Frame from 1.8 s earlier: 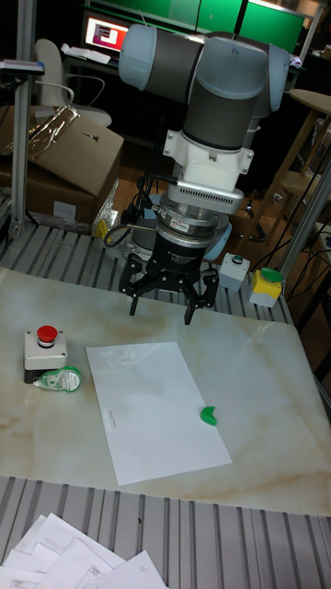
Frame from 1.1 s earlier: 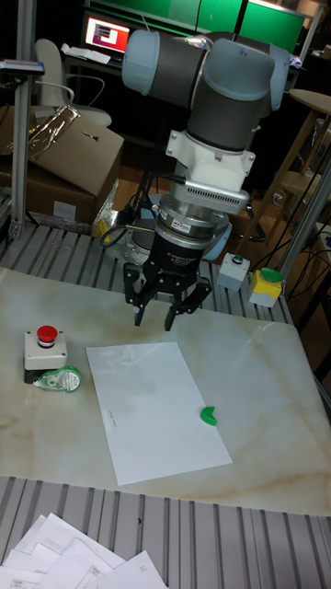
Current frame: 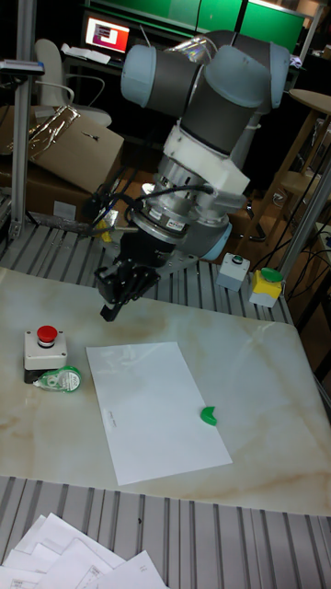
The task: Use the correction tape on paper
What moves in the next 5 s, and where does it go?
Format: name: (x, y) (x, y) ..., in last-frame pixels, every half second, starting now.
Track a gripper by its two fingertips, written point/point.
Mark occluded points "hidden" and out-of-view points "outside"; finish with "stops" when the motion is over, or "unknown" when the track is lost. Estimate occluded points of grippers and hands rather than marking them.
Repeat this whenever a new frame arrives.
black two-finger gripper: (106, 319)/(110, 319) (104, 322)/(108, 321) (94, 329)/(96, 327) (91, 331)/(92, 330) (92, 325)/(93, 323) (92, 321)/(93, 318) (90, 330)/(91, 322) (88, 338)/(88, 326) (85, 349)/(86, 334) (82, 362)/(82, 346) (79, 375)/(79, 358)

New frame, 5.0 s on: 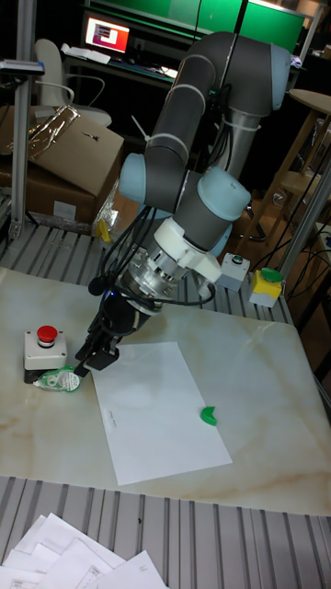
green and clear correction tape dispenser: (59, 380) (59, 380) (59, 380) (59, 380) (59, 381) (58, 381) (59, 380) (66, 369) (72, 358) (109, 374) (127, 386)
black two-finger gripper: (79, 375)/(79, 358) (77, 376)/(76, 360) (74, 378)/(74, 362) (71, 380)/(71, 364) (71, 381)/(71, 368) (69, 383)/(70, 373) (70, 382)/(71, 374) (73, 371)/(77, 364) (77, 359)/(84, 355) (108, 375)/(121, 372) (122, 388)/(137, 386)

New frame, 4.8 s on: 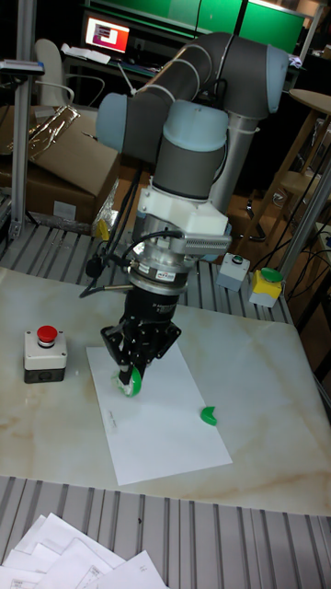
green and clear correction tape dispenser: (128, 381) (125, 393) (122, 404) (121, 410) (120, 412) (120, 410) (121, 409) (121, 408) (121, 408) (121, 409) (121, 411)
black two-finger gripper: (123, 383)/(139, 381) (120, 395)/(135, 393) (116, 406)/(132, 404) (115, 412)/(130, 410) (115, 414)/(130, 412) (115, 413)/(130, 411) (115, 412)/(130, 410) (116, 411)/(131, 409) (116, 411)/(131, 409) (115, 412)/(131, 410) (116, 414)/(131, 412)

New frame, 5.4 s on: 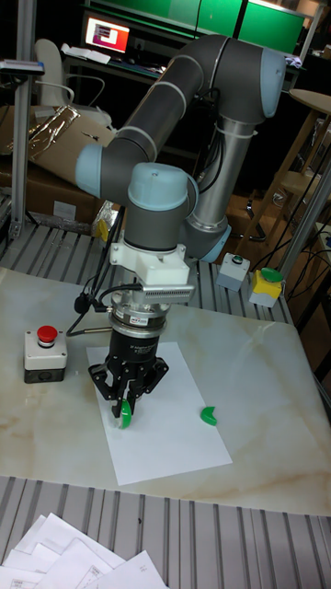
green and clear correction tape dispenser: (121, 414) (121, 415) (121, 416) (122, 420) (125, 425) (126, 424) (125, 404) (124, 385) (122, 375) (120, 376) (118, 381)
black two-finger gripper: (116, 417)/(131, 415) (116, 418)/(131, 416) (115, 419)/(131, 417) (117, 423)/(133, 421) (119, 428)/(135, 426) (120, 427)/(136, 425) (119, 407)/(135, 405) (118, 387)/(134, 386) (116, 377)/(132, 376) (115, 379)/(131, 378) (113, 384)/(129, 383)

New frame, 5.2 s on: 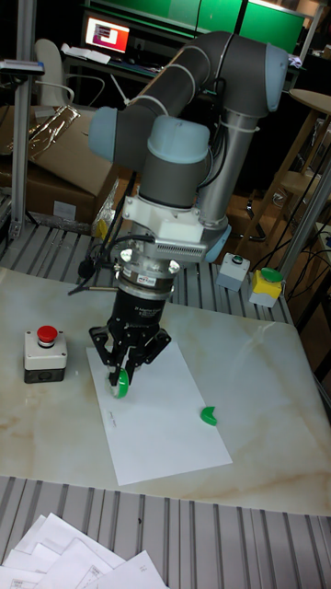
green and clear correction tape dispenser: (118, 383) (122, 396) (126, 409) (124, 411) (123, 410) (122, 409) (122, 409) (122, 409) (123, 411) (125, 414) (126, 416)
black two-finger gripper: (113, 386)/(129, 385) (116, 399)/(133, 397) (120, 411)/(136, 410) (119, 413)/(134, 411) (118, 412)/(133, 410) (117, 411)/(132, 409) (116, 411)/(132, 409) (117, 412)/(133, 410) (118, 414)/(134, 412) (119, 417)/(135, 415) (120, 419)/(136, 417)

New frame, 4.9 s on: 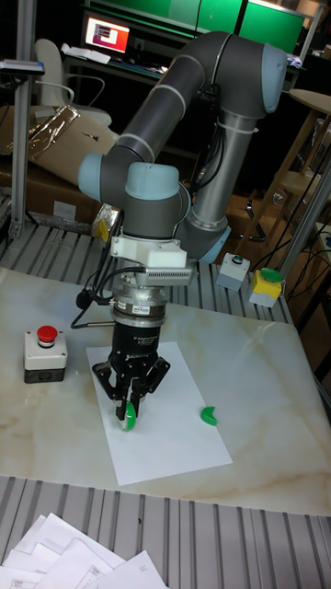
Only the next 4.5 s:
green and clear correction tape dispenser: (126, 416) (125, 414) (124, 413) (124, 412) (127, 410) (126, 410) (122, 410) (120, 411) stops
black two-finger gripper: (120, 419)/(136, 417) (120, 418)/(136, 415) (119, 416)/(135, 414) (119, 415)/(135, 412) (122, 413)/(138, 411) (120, 412)/(136, 410) (116, 413)/(132, 411) (114, 414)/(130, 412) (114, 415)/(130, 413) (114, 417)/(130, 415)

